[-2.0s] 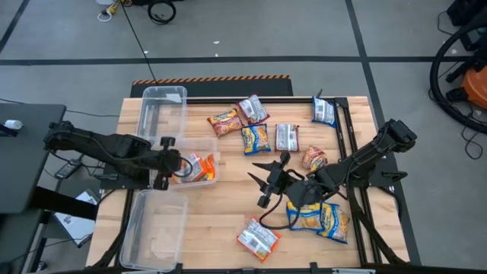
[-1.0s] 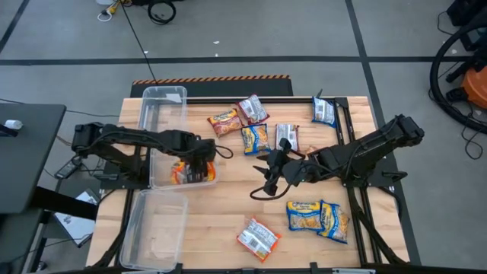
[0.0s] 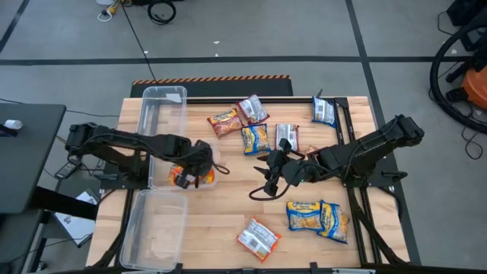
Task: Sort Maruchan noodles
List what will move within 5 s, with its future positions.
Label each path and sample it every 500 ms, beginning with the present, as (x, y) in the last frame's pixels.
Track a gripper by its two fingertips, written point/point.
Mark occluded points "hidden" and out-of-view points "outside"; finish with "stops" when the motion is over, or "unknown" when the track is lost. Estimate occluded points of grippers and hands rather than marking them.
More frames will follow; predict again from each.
orange noodle packet: (192, 170) (190, 169) (189, 169) (183, 170) (170, 171) (170, 171) stops
robot's left gripper: (202, 168)/(201, 169) (201, 162)/(195, 167) (203, 161)/(197, 166) (195, 165)/(194, 166) (171, 171)/(170, 172) (166, 172)/(165, 174) (173, 166)/(169, 169) (165, 159)/(161, 163) (189, 165)/(186, 170) (206, 198)/(203, 202) (212, 201)/(210, 206)
robot's right gripper: (255, 167)/(258, 159) (254, 169)/(258, 161) (255, 169)/(258, 161) (255, 169)/(258, 161) (255, 169)/(258, 161) (255, 171)/(258, 163) (255, 171)/(258, 163) (255, 171)/(258, 163) (255, 177)/(257, 168) (259, 224)/(257, 216) (282, 253)/(275, 242)

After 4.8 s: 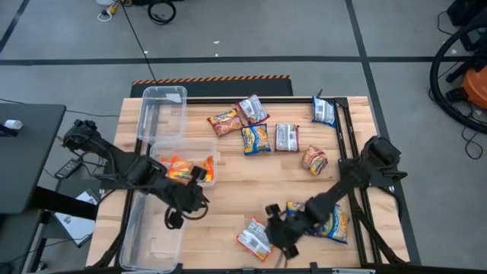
orange noodle packet: (259, 239) (253, 235) (245, 229) (242, 217) (243, 198) (245, 176) (245, 172) (244, 172) (221, 160) (191, 146) (189, 151)
robot's left gripper: (209, 202)/(207, 206) (215, 201)/(213, 205) (215, 197)/(214, 202) (213, 193)/(212, 197) (230, 169)/(230, 177) (251, 163)/(249, 176) (254, 163)/(252, 175) (250, 170)/(250, 171) (228, 153)/(229, 154) (184, 134)/(185, 134) (185, 146)/(186, 146)
robot's right gripper: (270, 245)/(266, 233) (275, 244)/(270, 235) (262, 236)/(258, 231) (248, 220)/(248, 220) (257, 176)/(257, 176) (255, 171)/(255, 171) (253, 171)/(253, 171) (251, 171)/(252, 170) (265, 157)/(268, 149) (271, 158)/(274, 150) (276, 180)/(279, 172)

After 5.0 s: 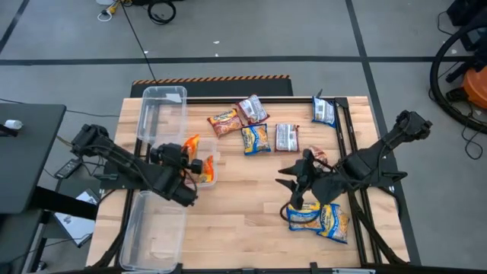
orange noodle packet: (189, 151) (191, 153) (195, 158) (195, 159) (196, 160) (196, 160) (196, 160) (196, 160) (196, 160) (198, 161) (199, 162)
robot's left gripper: (185, 146)/(186, 146) (188, 149)/(189, 149) (192, 158)/(197, 159) (186, 158)/(194, 164) (161, 164)/(165, 171) (172, 165)/(170, 173) (177, 166)/(172, 173) (172, 168)/(165, 174) (178, 169)/(172, 174) (181, 167)/(180, 168) (188, 162)/(186, 164)
robot's right gripper: (276, 180)/(279, 172) (276, 181)/(278, 173) (275, 180)/(277, 173) (270, 181)/(272, 173) (243, 189)/(245, 182) (241, 184)/(243, 176) stops

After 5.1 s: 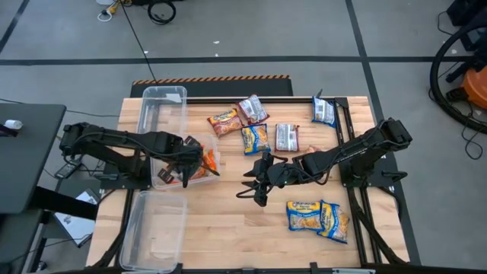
orange noodle packet: (199, 162) (199, 162) (197, 165) (194, 170) stops
orange noodle packet: (208, 164) (208, 164) (207, 168) (204, 174) stops
red noodle packet: (225, 123) (225, 123) (225, 123) (225, 123) (225, 123) (225, 123) (225, 123) (225, 123) (227, 123) (213, 115) (196, 104)
robot's left gripper: (188, 161)/(185, 165) (177, 163)/(176, 171) (169, 144)/(170, 152) (187, 137)/(188, 146) (215, 116)/(217, 124) (240, 108)/(243, 114) (242, 119)/(245, 126) (238, 121)/(239, 130) (238, 123)/(237, 131) (236, 123)/(236, 123) (222, 98)/(222, 98)
robot's right gripper: (243, 183)/(244, 176) (238, 162)/(240, 155) (218, 163)/(220, 157) (222, 174)/(223, 167) (256, 147)/(260, 140) (269, 150)/(272, 142) (273, 163)/(276, 156) (273, 165)/(276, 158) (271, 172)/(274, 165) stops

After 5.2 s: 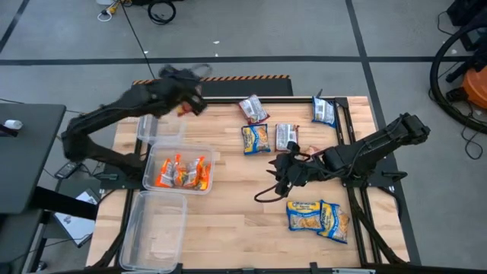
red noodle packet: (189, 100) (198, 112) (216, 141) (224, 152) (224, 154) (226, 150) (235, 143) (243, 136) (250, 130) (242, 127) (201, 118)
robot's left gripper: (196, 82)/(196, 82) (223, 90)/(223, 90) (223, 138)/(222, 138) (229, 153)/(229, 153) (230, 153)/(230, 153) (236, 143)/(235, 145) (231, 120)/(229, 134) (243, 121)/(242, 136) (247, 118)/(249, 130) (247, 126)/(247, 127) (206, 114)/(206, 114)
robot's right gripper: (267, 170)/(269, 163) (247, 147)/(250, 136) (250, 146)/(252, 129) (246, 147)/(247, 131) (246, 151)/(245, 141) (245, 140)/(245, 140) (248, 137)/(248, 137) (253, 134)/(253, 134) (255, 129)/(255, 129) (253, 128)/(254, 125) (262, 127)/(264, 117)

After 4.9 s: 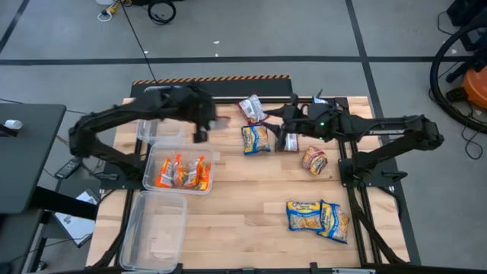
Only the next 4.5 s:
red noodle packet: (211, 122) (164, 104) (164, 118) (166, 129) (162, 132) (161, 129) (164, 125) stops
robot's left gripper: (216, 119)/(216, 119) (169, 105)/(169, 105) (166, 120)/(166, 120) (169, 127)/(169, 127) (165, 131)/(165, 131) (163, 127)/(164, 131) (167, 115)/(170, 119) (168, 117)/(171, 122) (164, 113)/(167, 117) (167, 121)/(168, 122)
robot's right gripper: (260, 123)/(263, 114) (262, 139)/(264, 129) (264, 154)/(266, 145) (264, 157)/(266, 149) (263, 154)/(265, 145) (263, 152)/(265, 143) (263, 152)/(265, 143) (265, 148)/(267, 140) (263, 149)/(265, 141) (263, 155)/(265, 147)

